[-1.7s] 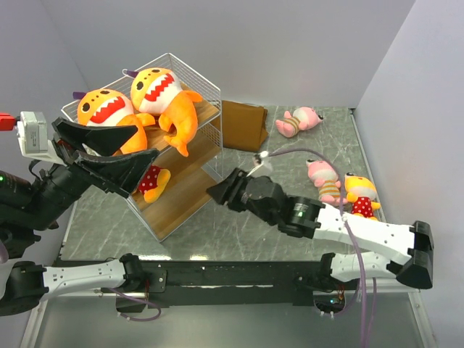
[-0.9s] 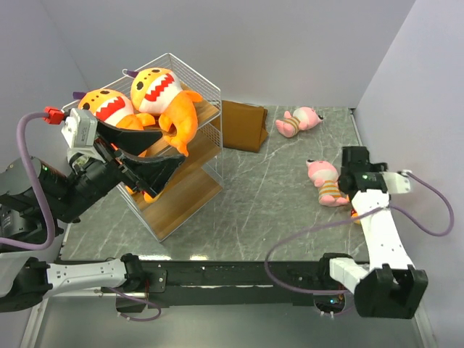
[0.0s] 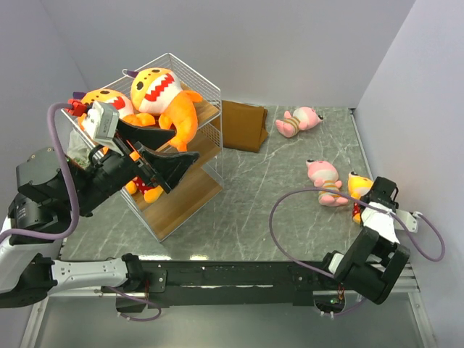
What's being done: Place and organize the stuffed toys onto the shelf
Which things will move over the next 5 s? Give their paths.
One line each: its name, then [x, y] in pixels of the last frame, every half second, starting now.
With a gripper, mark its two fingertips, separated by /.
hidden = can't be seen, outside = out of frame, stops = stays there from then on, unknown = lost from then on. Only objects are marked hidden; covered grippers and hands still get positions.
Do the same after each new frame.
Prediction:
yellow plush in red dotted dress: [363, 196] [359, 165] [315, 156] [260, 171] [223, 168] [199, 149] [184, 144] [185, 148] [185, 149] [187, 146] [186, 142]
robot's left gripper: [176, 133]/[199, 153] [168, 132]/[191, 153] [160, 133]/[184, 153] [157, 133]/[180, 154] [159, 133]/[182, 154] [158, 135]/[180, 156] [154, 135]/[175, 155] [153, 135]/[175, 155] [149, 135]/[171, 155] [148, 134]/[169, 154] [155, 133]/[178, 153]
robot's right gripper: [372, 212]/[369, 225] [378, 204]/[378, 204] [341, 152]/[341, 152] [285, 174]/[285, 174] [250, 173]/[250, 173] [225, 153]/[226, 154] [215, 146]/[219, 154] [212, 150]/[222, 161] [214, 148]/[225, 153] [216, 150]/[216, 150] [218, 142]/[218, 142]

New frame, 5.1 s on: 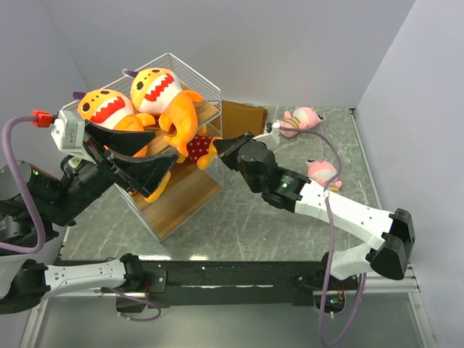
robot's left gripper: [156, 133]/[178, 153] [155, 133]/[178, 153] [163, 124]/[188, 142] [213, 123]/[241, 144] [197, 129]/[225, 148] [169, 132]/[195, 151] [160, 137]/[183, 156] [159, 138]/[182, 156] [175, 147]/[194, 166] [197, 171]/[212, 194] [204, 184]/[219, 207]
robot's right gripper: [216, 142]/[216, 142] [203, 143]/[207, 147] [219, 146]/[228, 152] [290, 157]/[299, 167] [320, 168]/[329, 183] [315, 172]/[325, 185] [286, 184]/[286, 184] [277, 181]/[285, 187] [316, 172]/[330, 187] [314, 182]/[318, 185] [303, 186]/[303, 186]

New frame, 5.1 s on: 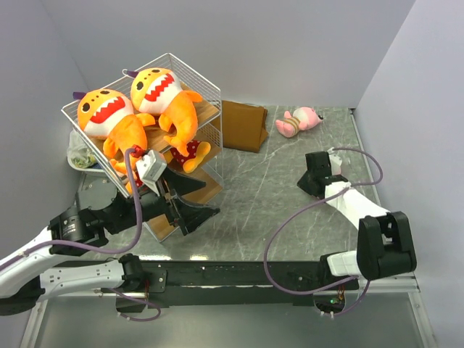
pink plush in striped shirt: [325, 176] [326, 175] [324, 175] [319, 176] [268, 196] [219, 210] [184, 206] hidden [164, 201] [164, 201] hidden
robot's right gripper: [303, 185]/[304, 186] [319, 175]/[329, 188] [332, 187]/[339, 201] [329, 184]/[329, 184] [284, 204]/[284, 204] [236, 217]/[236, 217] [195, 211]/[195, 211] [177, 206]/[177, 206] [175, 211]/[175, 211] [173, 210]/[173, 210] [177, 205]/[186, 211]

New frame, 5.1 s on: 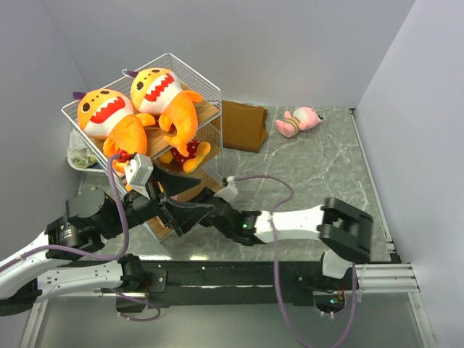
pink plush in striped shirt: [299, 122] [299, 122] [299, 122] [299, 122] [299, 128] [299, 140] [280, 182] [250, 215] [239, 227] [240, 220] [238, 222]
robot's right gripper: [181, 204]/[190, 210] [256, 170]/[263, 180] [295, 131]/[299, 147] [290, 120]/[294, 135] [290, 129]/[291, 131] [294, 146]/[294, 146] [281, 198]/[281, 198] [263, 230]/[263, 230] [249, 234]/[256, 233] [259, 219]/[273, 224] [263, 222]/[273, 230]

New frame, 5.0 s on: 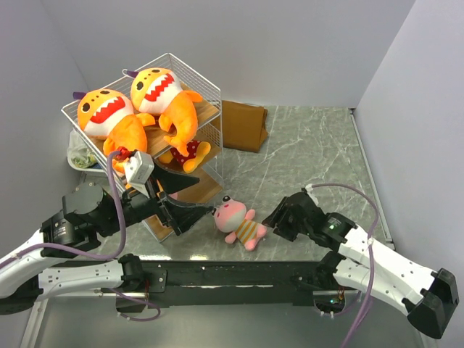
pink plush in striped shirt: [238, 222] [238, 222] [238, 221] [225, 211] [212, 198] [200, 192] [190, 189] [186, 189] [186, 188] stops
robot's left gripper: [199, 179]/[213, 205] [199, 179]/[214, 205] [200, 181]/[215, 206] [201, 180]/[215, 205] [200, 180]/[214, 205] [200, 180]/[214, 205] [200, 180]/[214, 206] [200, 180]/[214, 206] [201, 179]/[217, 204] [208, 179]/[224, 203] [209, 176]/[226, 199]
robot's right gripper: [263, 222]/[274, 230] [259, 224]/[269, 232] [258, 231]/[258, 231] [241, 218]/[241, 218] [229, 203]/[229, 203] [219, 196]/[219, 196] [206, 195]/[206, 195] [204, 192]/[204, 192] [203, 190]/[203, 191] [201, 186]/[204, 188] [210, 174]/[224, 182]

